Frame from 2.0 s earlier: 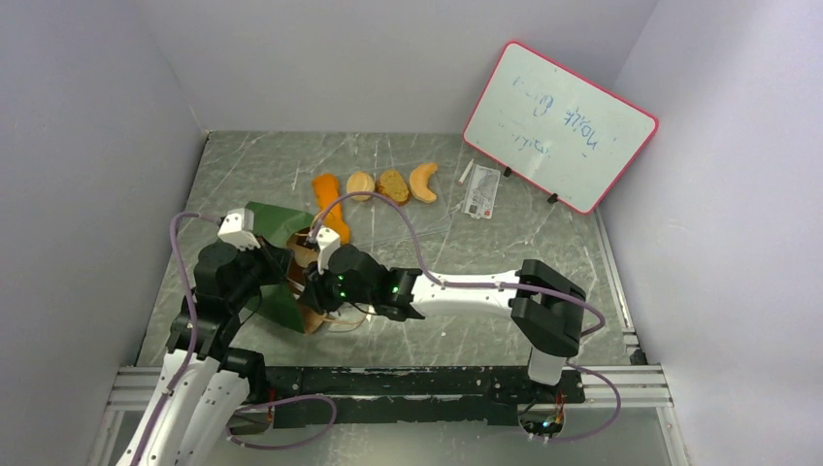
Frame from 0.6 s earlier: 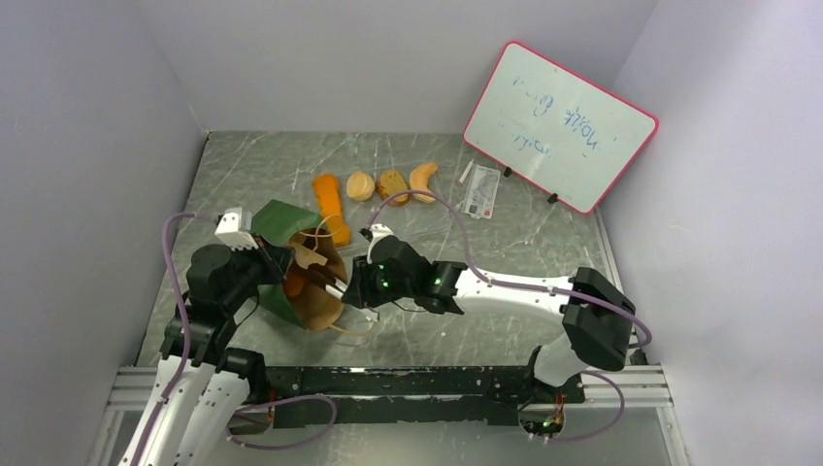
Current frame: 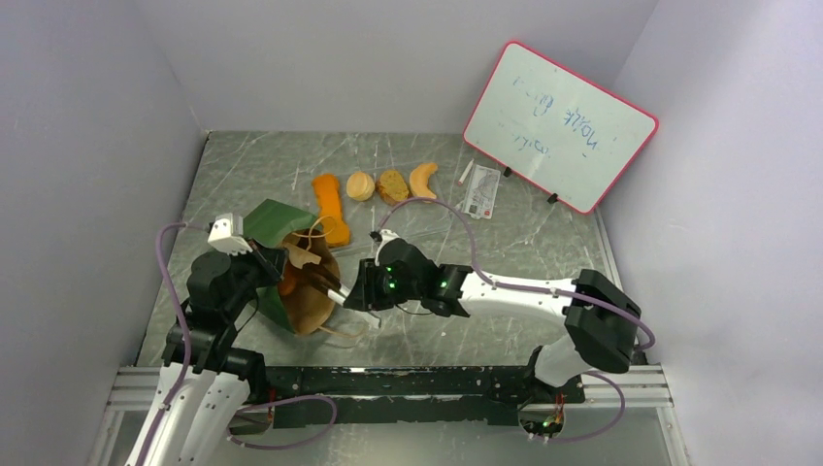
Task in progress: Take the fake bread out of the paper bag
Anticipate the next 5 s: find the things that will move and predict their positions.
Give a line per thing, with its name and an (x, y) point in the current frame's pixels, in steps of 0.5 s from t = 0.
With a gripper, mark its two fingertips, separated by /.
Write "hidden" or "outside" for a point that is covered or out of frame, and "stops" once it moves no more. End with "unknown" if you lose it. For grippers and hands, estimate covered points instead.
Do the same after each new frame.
green paper bag: (283, 264) (281, 264) (279, 263) (276, 260) (264, 254) (259, 254) (253, 259) (248, 260) (243, 257) (240, 253) (240, 251)
white-handled tongs: (338, 297) (332, 298) (326, 299) (318, 300) (305, 300) (305, 299) (321, 296) (336, 290) (350, 272) (358, 260) (357, 265)
oval orange bread loaf: (288, 273) (285, 271) (282, 269) (279, 268) hidden hidden (279, 266) (280, 265) (281, 259) (283, 254) (284, 253)
robot's left gripper: (285, 248)/(285, 248) (284, 248)/(284, 248) (282, 248)/(283, 248) (283, 248)/(283, 248) (284, 250)/(284, 250) (281, 249)/(281, 249) (267, 249)/(268, 249) (259, 248)/(259, 248) (254, 244)/(254, 244) (256, 230)/(257, 230) (256, 227)/(257, 227)
robot's right gripper: (346, 303)/(356, 302) (340, 305)/(349, 307) (338, 306)/(346, 310) (330, 302)/(340, 306) (314, 300)/(325, 304) (314, 304)/(323, 306) (329, 292)/(338, 293) (345, 297)/(354, 298) (357, 289)/(366, 289) (371, 255)/(379, 255) (368, 264)/(374, 265)

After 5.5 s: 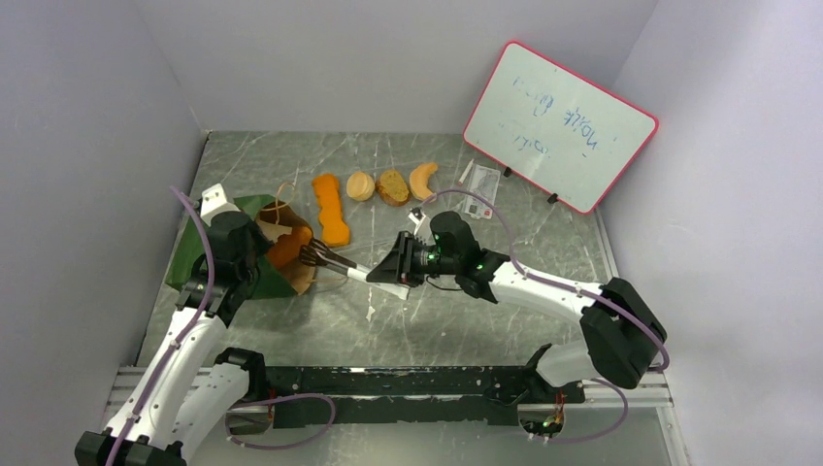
white-handled tongs: (355, 270) (352, 272) (352, 272) (352, 272) (350, 271) (346, 269) (340, 267) (333, 265) (329, 263) (342, 265) (363, 255)
oval orange bread loaf: (284, 251) (284, 251) (284, 251) (284, 251) (284, 250) (283, 250) (280, 249) (278, 249) (276, 248) (286, 249) (305, 234)
robot's right gripper: (369, 278)/(374, 280) (366, 279)/(372, 282) (366, 279)/(372, 281) (366, 278)/(372, 281) (364, 277)/(370, 281) (359, 275)/(365, 278) (354, 275)/(360, 280) (341, 264)/(348, 269) (343, 268)/(348, 271) (357, 274)/(362, 277) (379, 258)/(382, 260)

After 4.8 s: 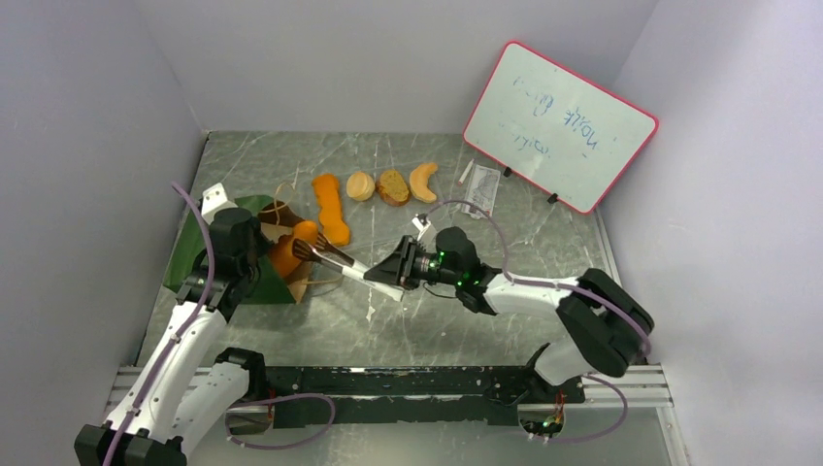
green paper bag: (238, 252) (235, 253) (233, 254) (233, 254) (245, 249) (257, 246) (267, 246) (278, 246) (283, 253) (286, 266) (290, 279)
white-handled tongs: (350, 266) (382, 241) (409, 231) (424, 242) (429, 239) (434, 239) (437, 242) (440, 244) stops
oval orange bread loaf: (292, 250) (324, 214) (353, 200) (372, 216) (379, 214) (384, 213) (387, 215) stops
brown fake croissant: hidden hidden hidden hidden hidden hidden hidden (284, 273) (281, 276) (277, 282) (271, 291)
robot's left gripper: (259, 230)/(259, 230) (252, 230)/(253, 230) (250, 230)/(251, 230) (251, 230)/(251, 229) (252, 228)/(252, 228) (260, 231)/(260, 231) (267, 230)/(268, 230) (261, 227)/(261, 227) (255, 220)/(255, 220) (263, 225)/(263, 226) (265, 247)/(265, 247)
robot's right gripper: (366, 275)/(370, 277) (393, 247)/(396, 249) (429, 235)/(432, 238) (437, 252)/(440, 257) (444, 247)/(446, 252) (446, 249)/(448, 255) (450, 250)/(453, 257) (454, 252)/(456, 260) stops

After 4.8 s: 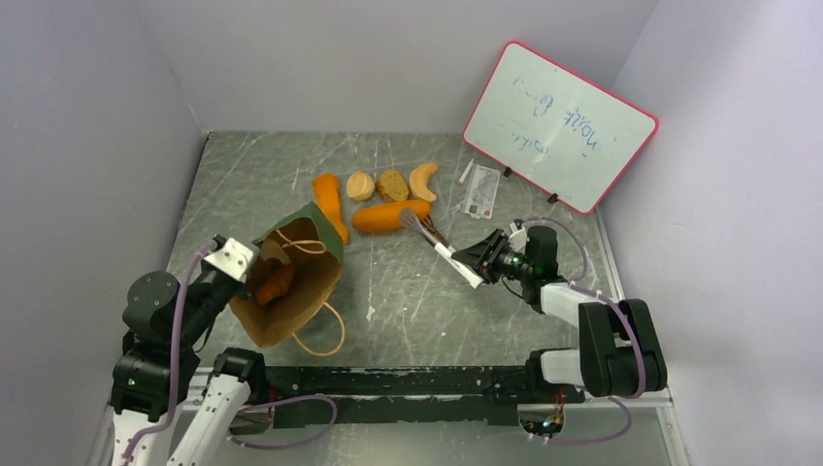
green paper bag: (288, 273) (294, 285) (305, 275) (290, 265) (267, 230) (264, 238) (265, 242) stops
white-handled tongs: (441, 247) (443, 246) (444, 250) (445, 248) (445, 244) (446, 249) (448, 251) (437, 254) (420, 256) (404, 258) (379, 271)
robot's left gripper: (262, 239)/(262, 239) (275, 259)/(275, 260) (283, 267)/(283, 268) (259, 238)/(260, 238) (251, 202)/(251, 203) (272, 237)/(272, 237) (273, 240)/(273, 240) (274, 240)/(275, 241) (275, 238)/(275, 238) (275, 234)/(275, 235) (274, 224)/(274, 224)
robot's right gripper: (453, 255)/(457, 264) (455, 254)/(459, 262) (457, 257)/(461, 265) (458, 254)/(462, 262) (457, 250)/(461, 259) (458, 257)/(463, 265) (462, 259)/(466, 266) (465, 260)/(470, 267) (467, 260)/(471, 264) (422, 270)/(427, 271) (403, 281)/(408, 281)

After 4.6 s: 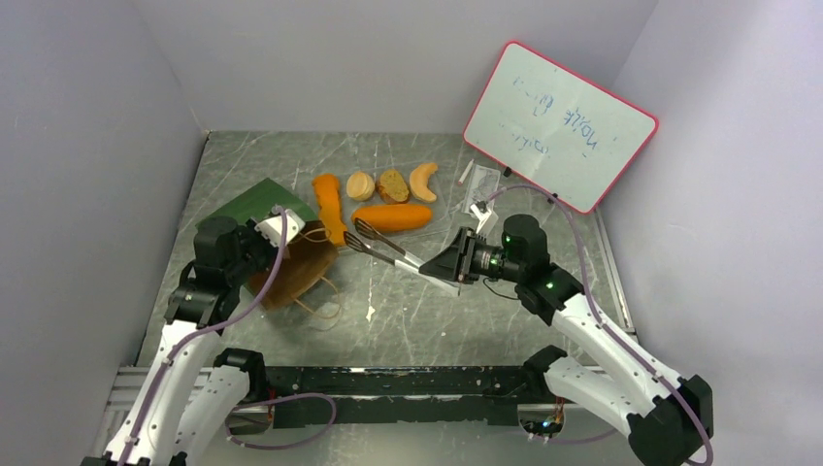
white-handled tongs: (401, 259) (375, 274) (349, 288) (336, 288) stops
robot's left gripper: (275, 233)/(275, 233) (274, 224)/(275, 224) (277, 225)/(277, 225) (288, 235)/(288, 236) stops
robot's right gripper: (421, 268)/(426, 269) (398, 285)/(404, 285) (364, 296)/(370, 296) (340, 292)/(346, 290) (345, 299)/(355, 295) (338, 303)/(364, 284) (326, 270)/(352, 247) (334, 290)/(358, 266) (341, 308)/(363, 283) (337, 309)/(357, 284) (337, 307)/(355, 285)

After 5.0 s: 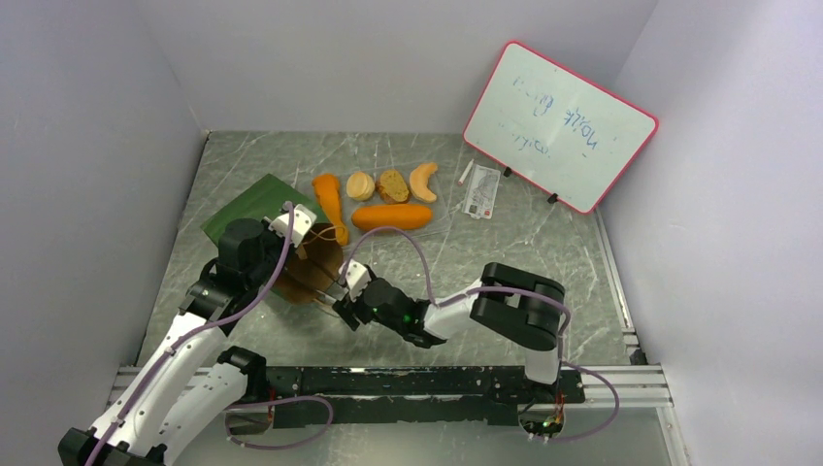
white-handled tongs: (332, 292) (332, 292) (333, 292) (325, 286) (317, 288) (309, 290) (301, 288) (295, 283) (296, 284) (298, 285) (291, 279)
robot's right gripper: (337, 307)/(355, 285) (335, 306)/(348, 289) (335, 301)/(341, 293) (329, 288)/(336, 282) (325, 289)/(332, 287) (310, 292)/(317, 294) (305, 291)/(312, 298) (299, 283)/(305, 292) (300, 285)/(307, 294) (303, 288)/(310, 297) (293, 281)/(301, 290)

